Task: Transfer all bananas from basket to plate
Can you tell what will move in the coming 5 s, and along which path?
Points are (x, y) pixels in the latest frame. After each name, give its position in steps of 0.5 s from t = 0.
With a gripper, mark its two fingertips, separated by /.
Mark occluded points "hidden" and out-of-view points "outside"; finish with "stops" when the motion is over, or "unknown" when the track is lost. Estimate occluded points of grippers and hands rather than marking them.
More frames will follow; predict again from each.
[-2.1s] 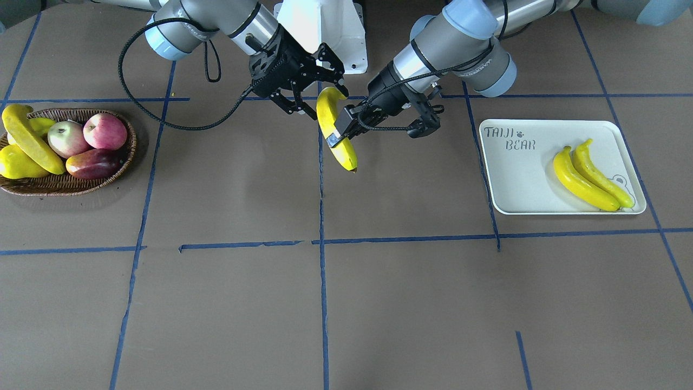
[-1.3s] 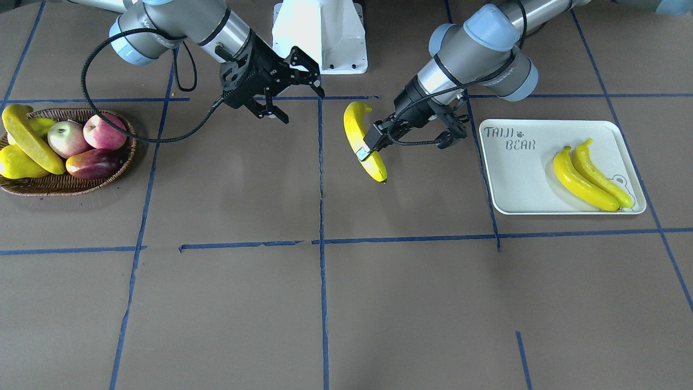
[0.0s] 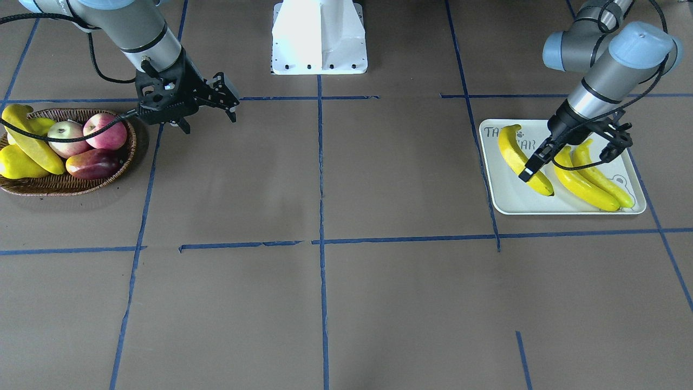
yellow banana: (521, 161) (546, 164) (550, 172) (552, 175) stops
robot's left gripper: (527, 175)/(521, 180) (554, 178)/(550, 184) (564, 183)/(559, 190) (570, 172)/(553, 187) (552, 162)/(533, 173) (532, 153)/(511, 158) (519, 142)/(497, 145) (512, 134)/(484, 135) (513, 123)/(480, 126) (504, 122)/(470, 124) (503, 122)/(469, 124)
robot's right gripper: (232, 119)/(191, 130) (228, 118)/(187, 129) (228, 117)/(187, 128) (228, 116)/(187, 127) (226, 117)/(184, 127) (205, 113)/(163, 123) (154, 110)/(111, 123) (92, 110)/(46, 125) (46, 102)/(1, 123) (31, 116)/outside (35, 121)/outside

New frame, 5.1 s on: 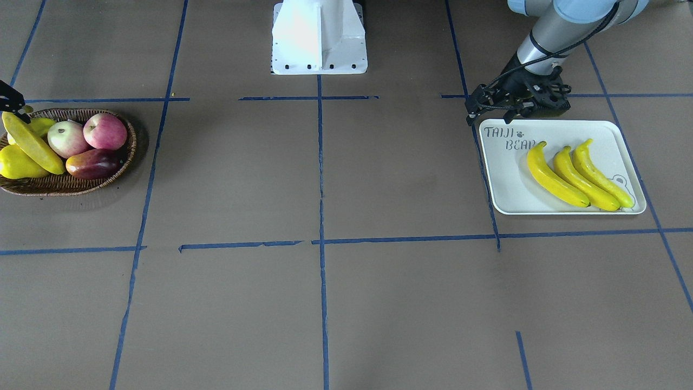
large yellow banana: (30, 140) (32, 141) (31, 150) (30, 158) (34, 167) (132, 164) (212, 155) (262, 134) (312, 114) (328, 107) (337, 102)
robot's left gripper: (503, 122)/(469, 124) (503, 122)/(469, 124) (503, 122)/(470, 124) (502, 123)/(468, 124) (477, 124)/(443, 124) (457, 124)/(423, 125) (437, 119)/(404, 119) (412, 108)/(384, 107) (381, 104)/(355, 106) (366, 108)/(340, 113) (358, 103)/(331, 108)
robot's right gripper: (37, 121)/(1, 138) (45, 118)/(16, 133) (40, 124)/(25, 131) (24, 128)/(8, 136) (42, 145)/(25, 153) (136, 150)/(121, 158) (231, 134)/(217, 143) (289, 113)/(276, 122) (323, 93)/(310, 103) (338, 79)/(325, 89) (345, 76)/(333, 87)

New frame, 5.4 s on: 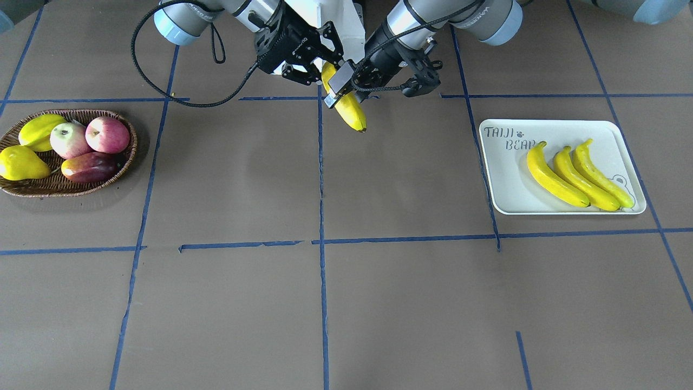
large yellow banana: (343, 99) (343, 97) (342, 96) (380, 110) (431, 130) (477, 149) (508, 160) (528, 174) (535, 183) stops
robot's left gripper: (355, 101)/(328, 105) (349, 103)/(329, 106) (343, 106)/(334, 108) (353, 115)/(344, 117) (421, 146)/(415, 151) (489, 160)/(485, 167) (528, 175)/(524, 182) (546, 186)/(542, 194) (586, 168)/(570, 188) (653, 142)/(623, 149) outside/(675, 116)
robot's right gripper: (346, 75)/(334, 86) (347, 75)/(334, 87) (353, 62)/(323, 90) (342, 69)/(311, 95) (302, 102)/(268, 119) (264, 106)/(225, 117) (213, 111)/(171, 121) (184, 112)/(141, 123) (156, 112)/(112, 124) (79, 123)/(30, 138) outside

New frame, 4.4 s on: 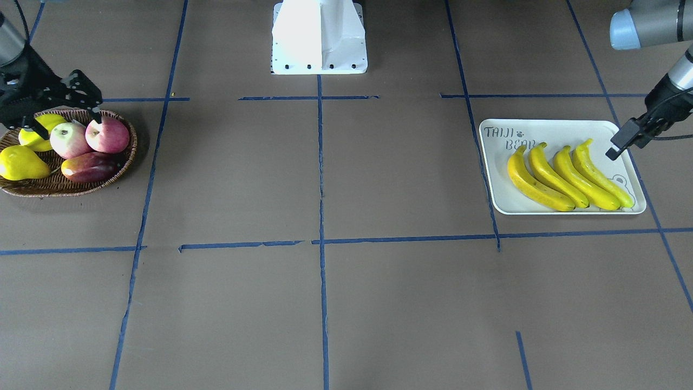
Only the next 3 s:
robot's left gripper: (635, 148)/(609, 159) outside/(665, 125) outside outside outside stops
robot's right gripper: (103, 121)/(55, 135) (8, 126)/outside outside outside outside stops

